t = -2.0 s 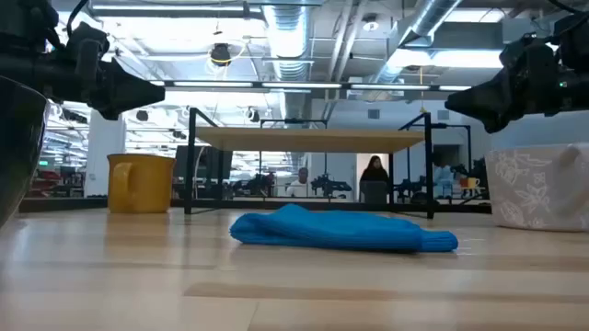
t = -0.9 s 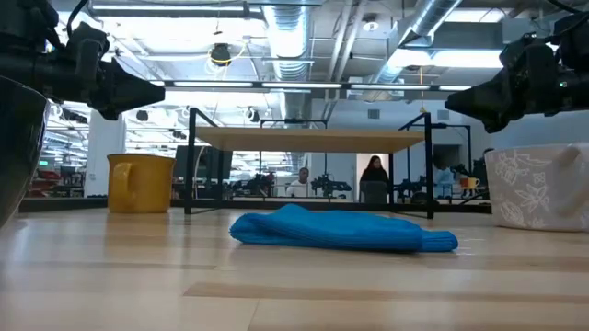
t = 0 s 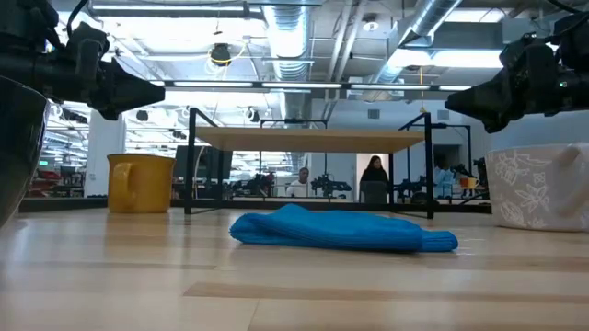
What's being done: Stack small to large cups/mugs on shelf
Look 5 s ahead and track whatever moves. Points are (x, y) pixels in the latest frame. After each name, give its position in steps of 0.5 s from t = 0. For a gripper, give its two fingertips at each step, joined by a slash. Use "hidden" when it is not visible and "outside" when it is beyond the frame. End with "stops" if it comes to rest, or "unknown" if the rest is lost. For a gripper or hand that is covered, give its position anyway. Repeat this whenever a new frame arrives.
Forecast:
robot's right gripper: (448, 100)/(445, 106) (448, 100)/(445, 106) (448, 100)/(445, 106) (448, 100)/(445, 106) (448, 100)/(445, 106) (448, 100)/(445, 107) (448, 100)/(445, 107) (446, 81)/(445, 88) (446, 79)/(445, 86) (446, 79)/(445, 86) (459, 17)/(457, 25)

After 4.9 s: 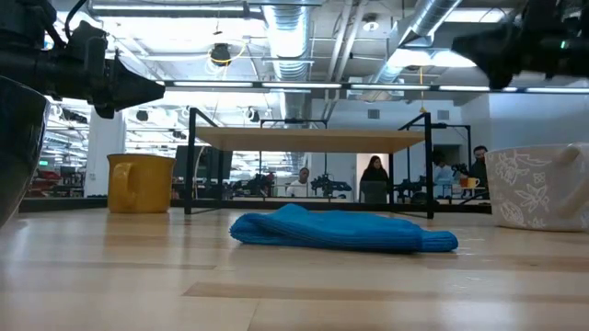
robot's left gripper: (163, 94)/(164, 89) (163, 89)/(164, 85) (159, 53)/(160, 47) (143, 31)/(143, 24) (142, 40)/(142, 34) (142, 40)/(142, 34) (142, 40)/(142, 34) (142, 40)/(142, 34) (141, 44)/(141, 38) (140, 58)/(140, 41) (141, 52)/(141, 35)
robot's right gripper: (454, 39)/(452, 47) (442, 0)/(441, 9) (417, 28)/(417, 36) (411, 25)/(411, 35) (412, 8)/(410, 20) outside outside outside outside outside outside

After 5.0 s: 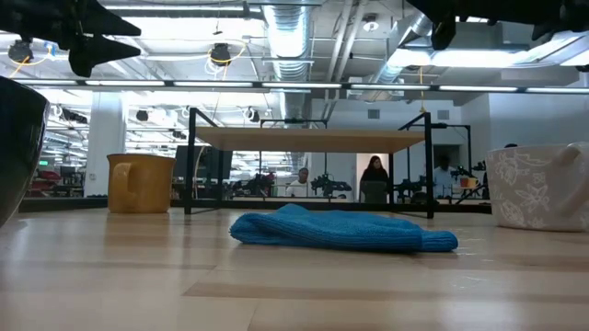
robot's left gripper: (141, 52)/(141, 35) (146, 57)/(147, 41) (140, 75)/(143, 71) (135, 99)/(138, 104) (140, 104)/(149, 103) (115, 115)/(134, 103) (106, 124)/(129, 116) (101, 146)/(130, 143) (117, 162)/(146, 161) (107, 176)/(136, 180) (106, 180)/(134, 185)
robot's right gripper: outside outside outside/(401, 2) outside/(401, 2) outside/(400, 4) (402, 1)/(399, 13) stops

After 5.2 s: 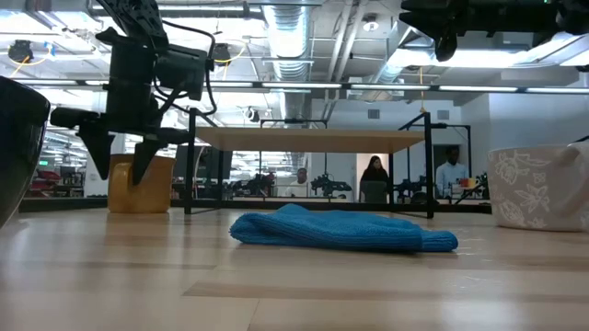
yellow mug: (141, 183) (140, 184) (141, 165) (143, 141) (150, 114) (183, 72) (225, 55) (246, 73) (246, 93) (246, 102) (249, 106)
robot's left gripper: (107, 179)/(135, 184) (118, 180)/(128, 182) (109, 177)/(119, 180) (127, 148)/(136, 150) (130, 108)/(139, 109) (155, 69)/(164, 69) (208, 45)/(215, 41) (239, 74)/(246, 72) (235, 97)/(244, 97) (231, 98)/(240, 98) (237, 108)/(245, 109)
robot's right gripper: (401, 5)/(399, 17) (401, 5)/(399, 17) (401, 5)/(399, 17) (401, 5)/(399, 17) (401, 6)/(399, 18) (401, 8)/(400, 20) (401, 10)/(399, 22) (400, 14)/(399, 26) stops

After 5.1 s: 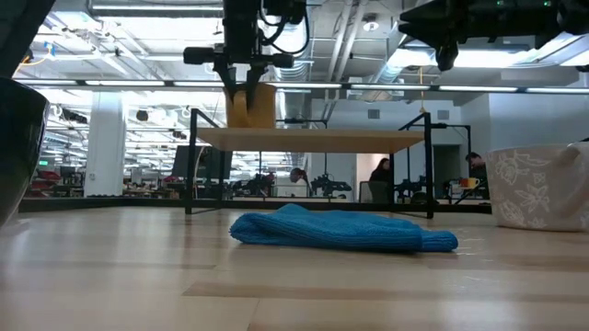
robot's left gripper: (237, 109)/(245, 109) (233, 112)/(250, 113) (238, 112)/(256, 113) (230, 112)/(247, 113) (230, 104)/(248, 105) (241, 67)/(259, 65) (239, 8)/(255, 5) (211, 4)/(224, 1) (176, 15)/(180, 13) (159, 36)/(160, 35) (157, 43)/(157, 43)
robot's right gripper: (400, 17)/(399, 29) (400, 17)/(399, 29) (400, 17)/(399, 29) (400, 17)/(399, 29) (400, 17)/(399, 29) (400, 17)/(399, 29) (400, 17)/(399, 28) (401, 11)/(398, 24) outside (417, 25)/(421, 39) (455, 57)/(466, 71)

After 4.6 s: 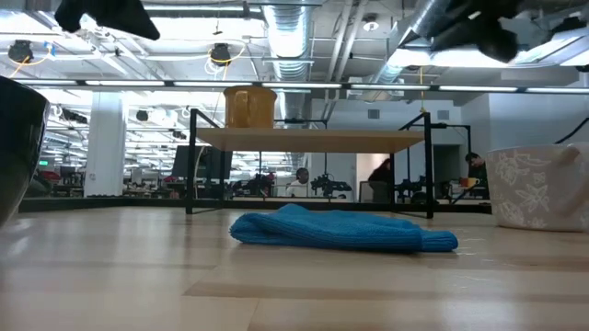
robot's left gripper: (158, 38)/(159, 38) (157, 43)/(157, 43) (156, 45)/(156, 45) (155, 51)/(155, 51) (140, 25)/(140, 25) (123, 47)/(123, 47) (121, 53)/(121, 53) (118, 58)/(118, 58) (118, 58)/(118, 58) (116, 61)/(116, 61) (114, 62)/(114, 62)
robot's right gripper: (426, 38)/(431, 51) (469, 54)/(481, 68) (571, 56)/outside (575, 47)/outside (555, 57)/(583, 65) (536, 70)/(566, 75) (576, 109)/outside outside (578, 93)/outside (558, 93)/(582, 100) (551, 96)/(577, 105)

